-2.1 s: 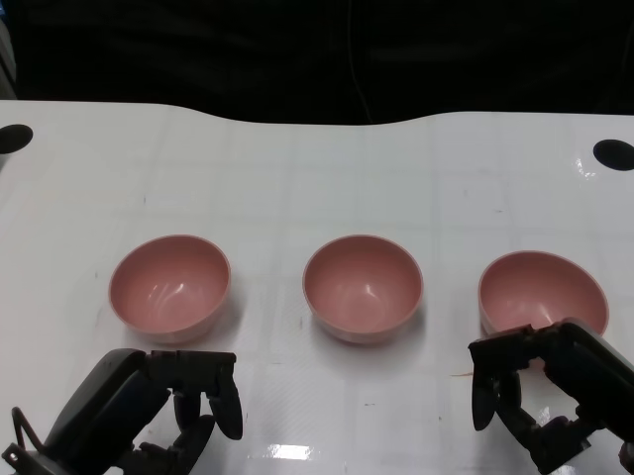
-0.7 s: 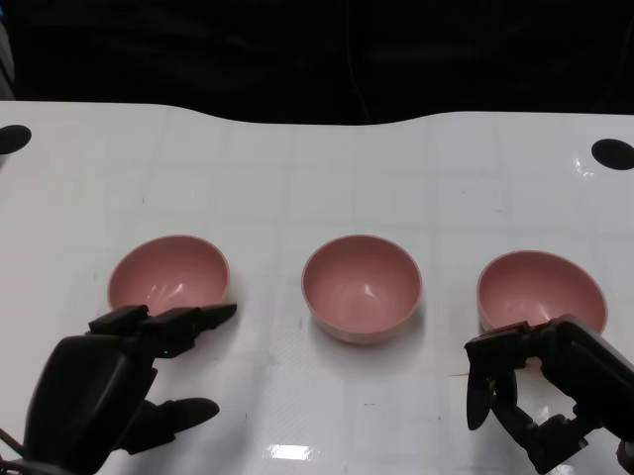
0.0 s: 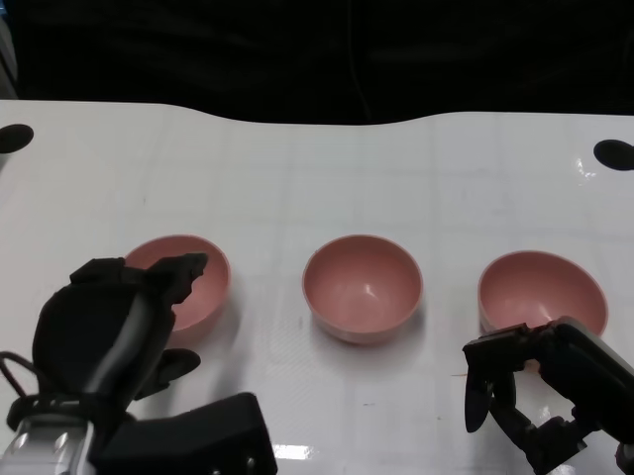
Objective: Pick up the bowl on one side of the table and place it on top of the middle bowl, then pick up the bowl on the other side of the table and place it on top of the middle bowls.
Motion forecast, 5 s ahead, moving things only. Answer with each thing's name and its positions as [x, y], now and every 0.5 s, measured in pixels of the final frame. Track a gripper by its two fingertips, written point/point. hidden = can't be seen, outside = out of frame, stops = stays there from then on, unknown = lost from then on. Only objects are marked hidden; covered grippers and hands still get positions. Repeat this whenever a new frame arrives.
pink bowl: [169, 289] [169, 289] [178, 276] [186, 263] [246, 248] [320, 232] [342, 243] [351, 262] [361, 280] [361, 282] [347, 274]
left gripper: [200, 359]/[206, 257] [204, 363]/[201, 303] [213, 346]/[210, 298] [221, 329]/[218, 293] [266, 319]/[270, 286] [319, 310]/[332, 279] [335, 323]/[357, 272] [342, 340]/[373, 264] [348, 358]/[388, 257] [347, 381]/[384, 272] [340, 392]/[374, 293]

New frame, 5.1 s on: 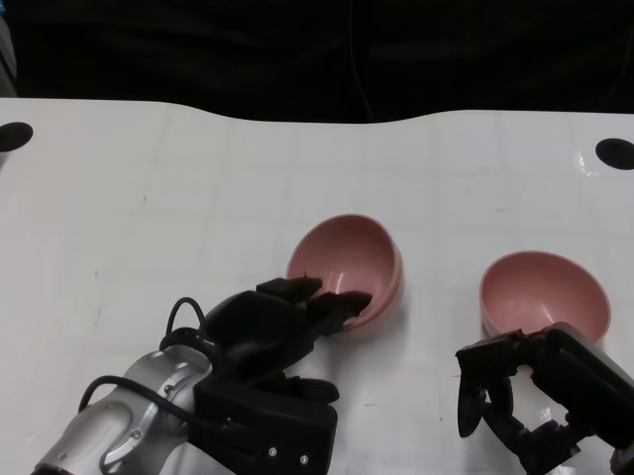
pink bowl: [344, 272] [367, 273] stops
pink bowl: [543, 309] [543, 309] [543, 309] [543, 309] [543, 309] [543, 309] [543, 309] [543, 309] [543, 309] [543, 309] [530, 279]
pink bowl: [349, 284] [367, 284] stops
left gripper: [339, 394]/[371, 297] [340, 362]/[377, 246] [300, 363]/[343, 272] [255, 379]/[296, 340] [221, 398]/[252, 406] [201, 411]/[227, 447] [204, 416]/[230, 448] [206, 418]/[233, 449] stops
right gripper: [484, 404]/[464, 436] [484, 403]/[464, 436] [484, 400]/[463, 432] [485, 386]/[461, 385] [488, 366]/[459, 311] [499, 361]/[469, 260] [520, 377]/[495, 250] [535, 390]/[504, 272] [533, 381]/[496, 291] [530, 372]/[487, 311] [515, 343]/[498, 303]

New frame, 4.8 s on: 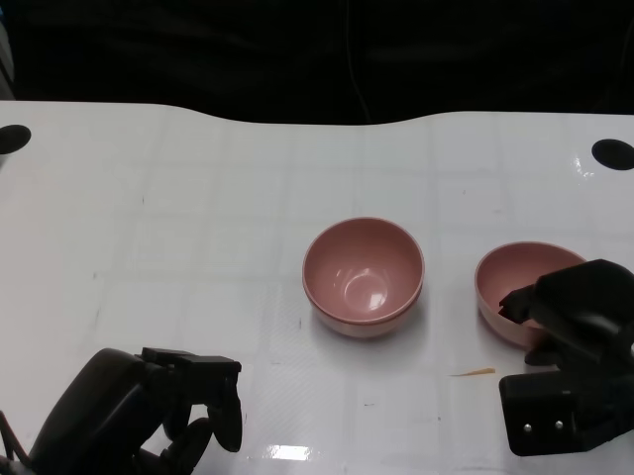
pink bowl: [539, 297] [517, 251] [497, 220] [425, 207] [390, 247] [367, 272] [361, 275] stops
right gripper: [525, 358]/[500, 314] [499, 321]/[494, 288] [484, 294]/[481, 266] [433, 281]/[426, 248] [411, 305]/[380, 273] [398, 322]/[349, 284] [404, 336]/[348, 281] [431, 381]/[367, 303] [432, 389]/[369, 305] [449, 386]/[400, 305] [475, 396]/[437, 389]

